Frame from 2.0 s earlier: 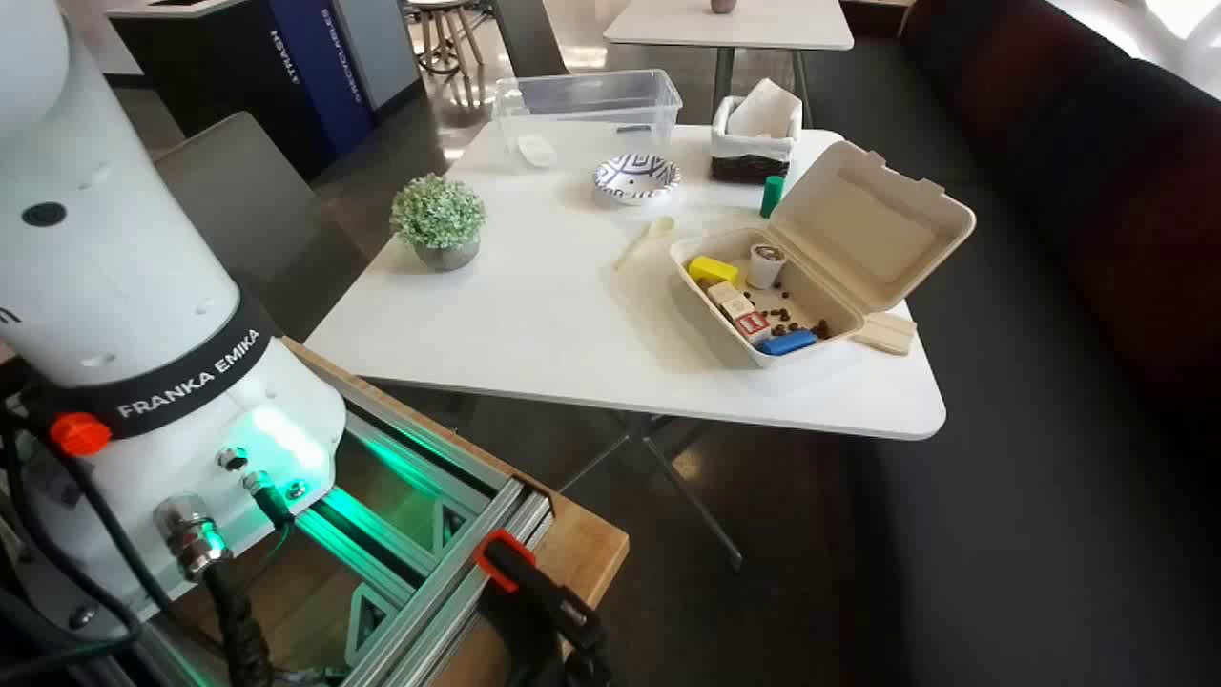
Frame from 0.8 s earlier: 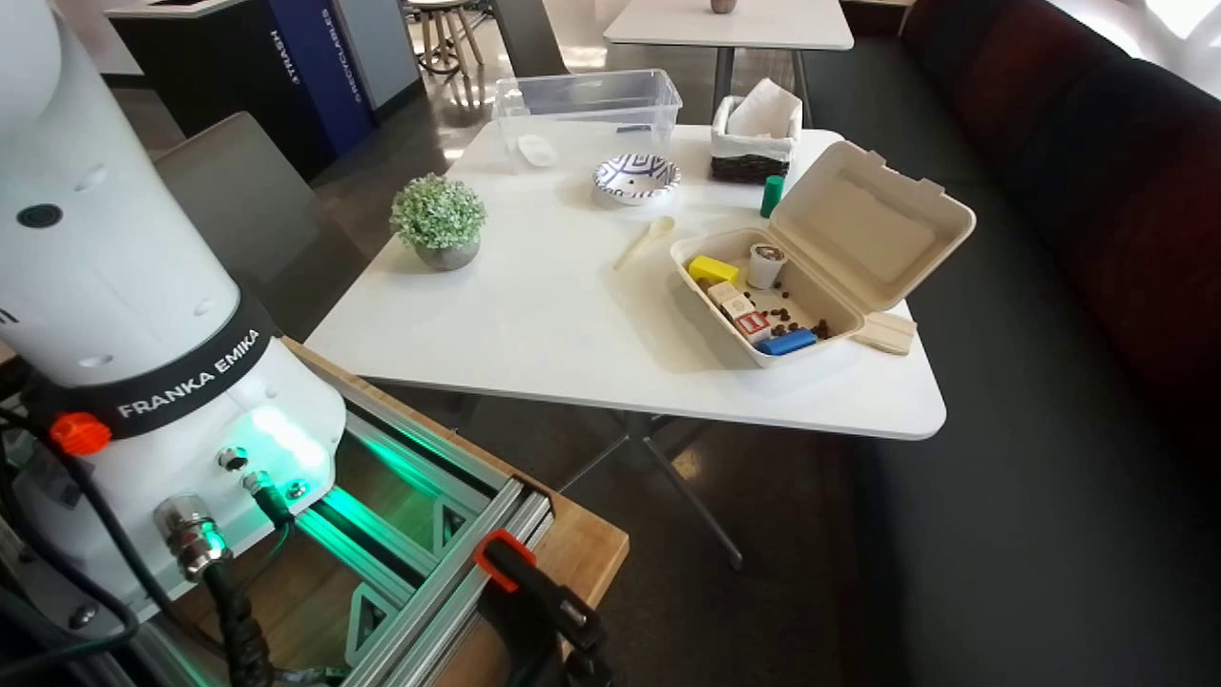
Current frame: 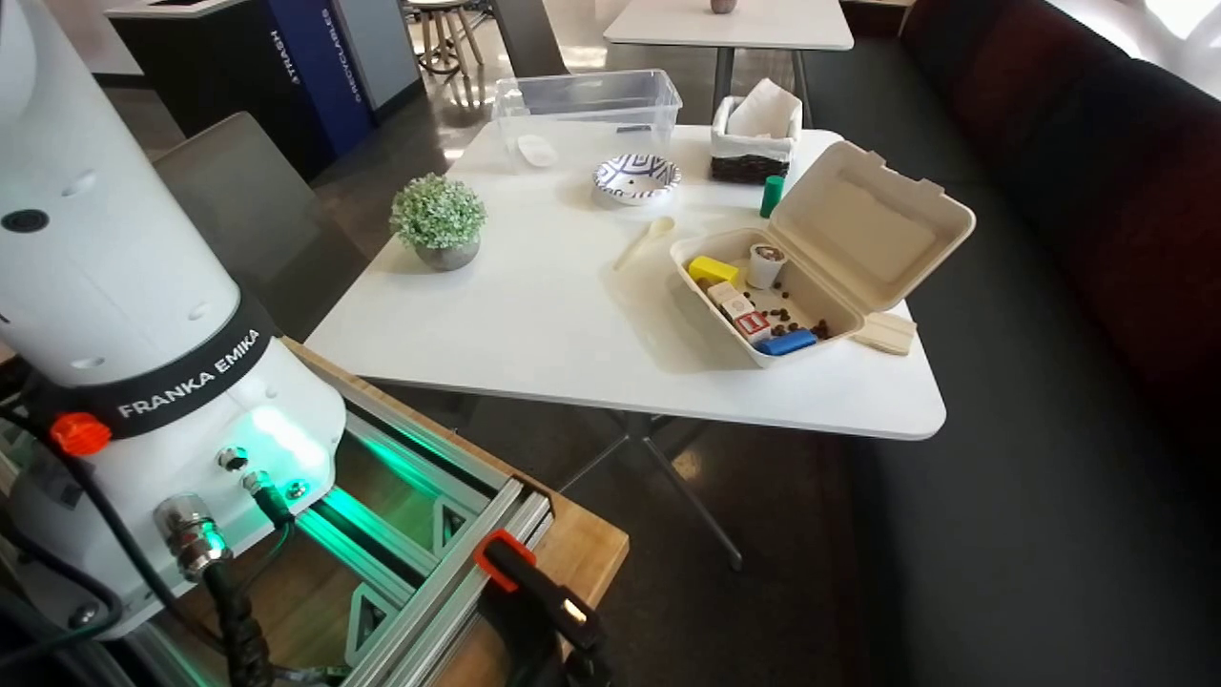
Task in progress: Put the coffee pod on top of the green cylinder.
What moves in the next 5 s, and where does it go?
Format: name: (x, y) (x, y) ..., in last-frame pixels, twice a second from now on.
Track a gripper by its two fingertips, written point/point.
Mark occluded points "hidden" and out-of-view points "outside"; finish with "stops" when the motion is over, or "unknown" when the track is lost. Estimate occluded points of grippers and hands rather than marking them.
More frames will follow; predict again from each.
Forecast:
white coffee pod: (765, 265) (765, 265) (765, 265) (765, 265) (765, 265) (765, 265) (765, 265) (765, 265) (764, 264) (763, 264) (770, 236)
gripper: outside outside (836, 75)/(780, 57) (819, 147)/(767, 126) (811, 195)/(761, 171) (796, 230)/(748, 204) (786, 253)/(743, 226) (790, 265)/(750, 238) (788, 268)/(752, 243) (783, 268)/(757, 249) (793, 243)/(768, 225)

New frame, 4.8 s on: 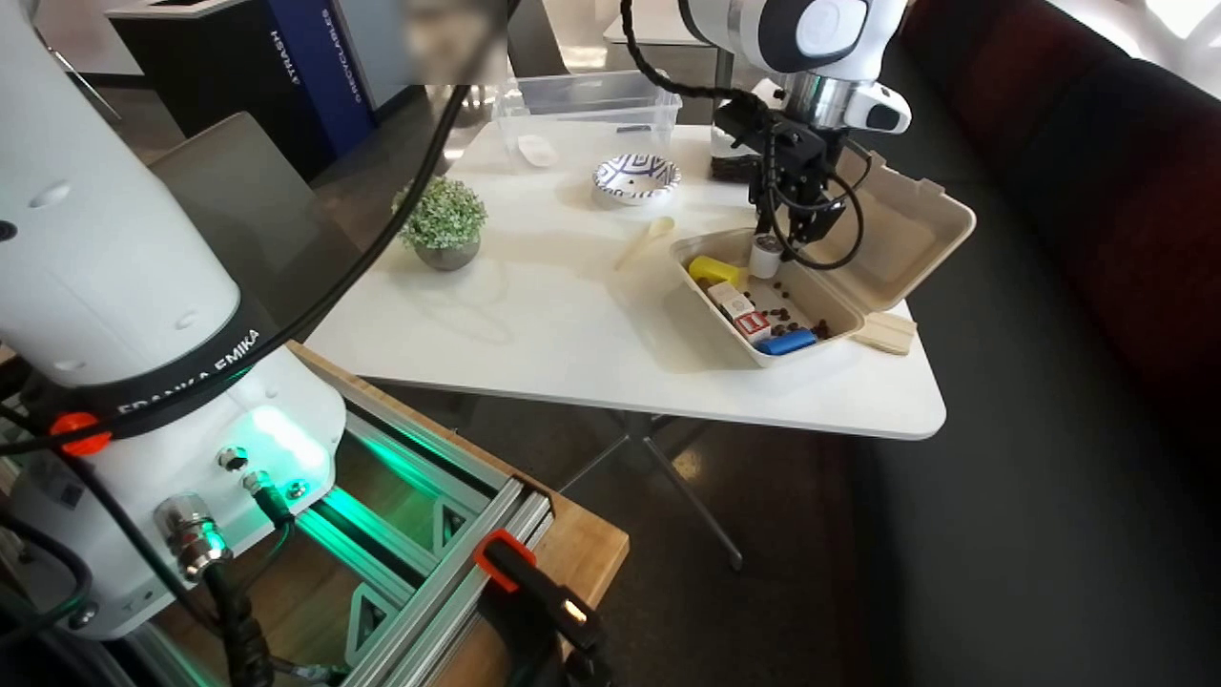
white coffee pod: (765, 256) (775, 206) (761, 153) (757, 133) (772, 129) (779, 127) (773, 130) (771, 135) (772, 141) (775, 148) (777, 153)
gripper: (787, 259)/(762, 241) (800, 207)/(773, 190) (785, 153)/(757, 138) (778, 134)/(749, 120) (788, 130)/(759, 117) (809, 124)/(779, 111) (792, 131)/(763, 119) (792, 132)/(763, 119) (795, 140)/(766, 128) (799, 147)/(770, 135) (797, 153)/(769, 142)

